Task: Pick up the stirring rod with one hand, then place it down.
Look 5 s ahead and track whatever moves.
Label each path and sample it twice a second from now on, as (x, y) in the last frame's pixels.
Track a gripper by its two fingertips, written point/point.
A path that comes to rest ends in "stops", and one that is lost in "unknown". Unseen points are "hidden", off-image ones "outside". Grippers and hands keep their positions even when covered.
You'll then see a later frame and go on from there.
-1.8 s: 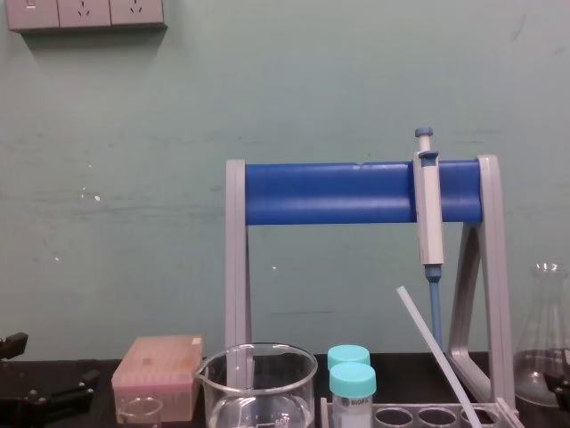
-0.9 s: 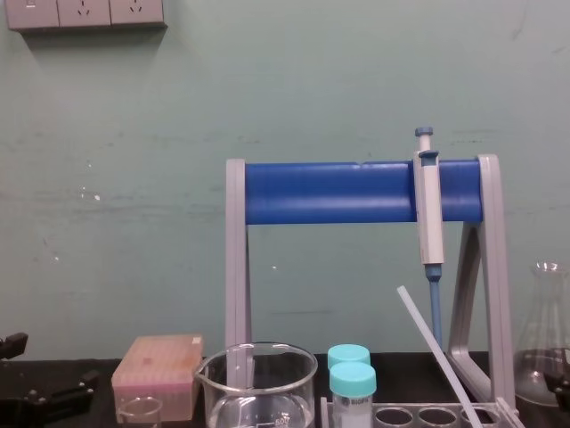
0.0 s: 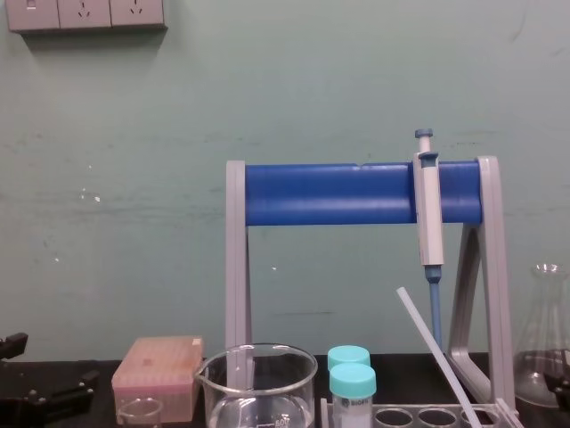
white stirring rod: (457, 389) (457, 389) (457, 389) (457, 389) (457, 389) (457, 389) (457, 389) (457, 389) (462, 389) (464, 357) (462, 304)
right black gripper: (548, 382)/(567, 356) (549, 380)/(568, 355) (517, 335)/(568, 303) (463, 341)/(513, 303) (419, 344)/(465, 306) (399, 345)/(442, 318) (395, 350)/(437, 326) (399, 347)/(432, 328) (409, 342)/(426, 333) (415, 306)/(423, 301) (417, 249)/(424, 243)

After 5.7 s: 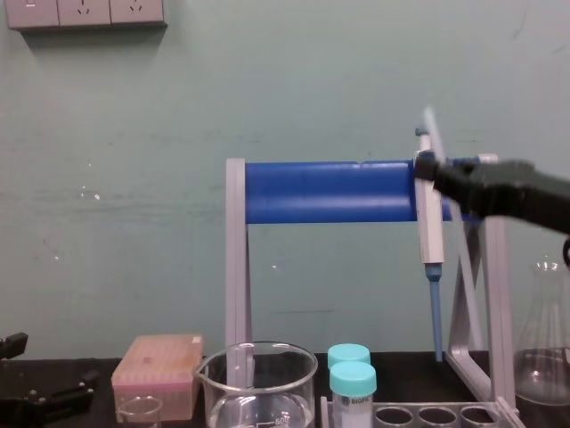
white stirring rod: (458, 229) (476, 246) (489, 258) stops
right black gripper: (419, 169)/(425, 162) (436, 186)/(445, 179) (452, 197)/(460, 191) stops

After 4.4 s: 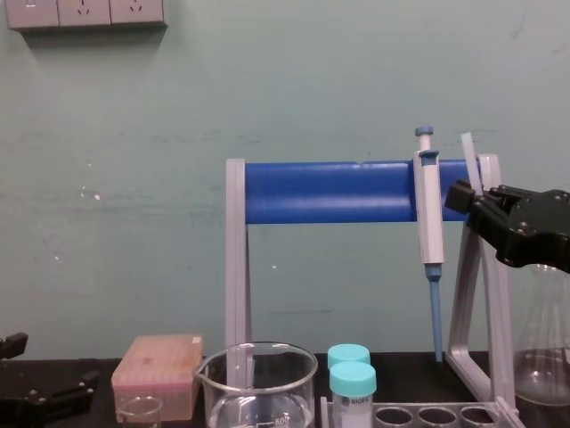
white stirring rod: (488, 259) (488, 259) (488, 259) (488, 259) (483, 254) (481, 261) (478, 283) (475, 309) (474, 329) (467, 361) (463, 371)
right black gripper: (449, 198)/(458, 192) (449, 198)/(458, 192) (449, 198)/(458, 192) (449, 198)/(458, 192) (443, 194)/(452, 187) (440, 202)/(448, 196) (435, 224)/(444, 217) (429, 249)/(438, 242) (429, 270)/(438, 264) (422, 307)/(430, 300) (414, 312)/(428, 301)

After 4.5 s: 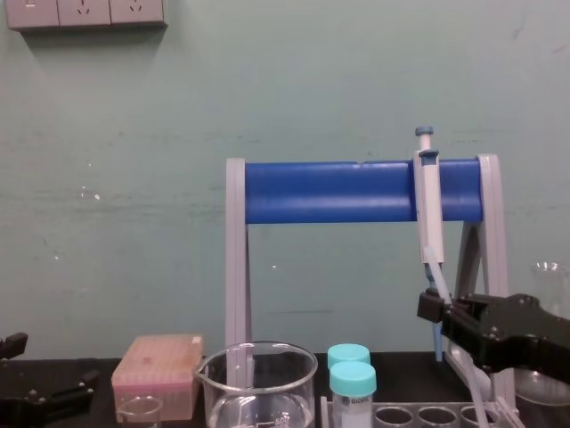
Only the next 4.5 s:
white stirring rod: (467, 361) (463, 371) (458, 381) (455, 389) stops
right black gripper: (422, 307)/(430, 300) (414, 312)/(428, 301) (406, 318)/(426, 302) (397, 323)/(427, 301) (392, 329)/(436, 298) (429, 245)/(484, 215) (527, 297)/(556, 268) (545, 304)/(568, 275) stops

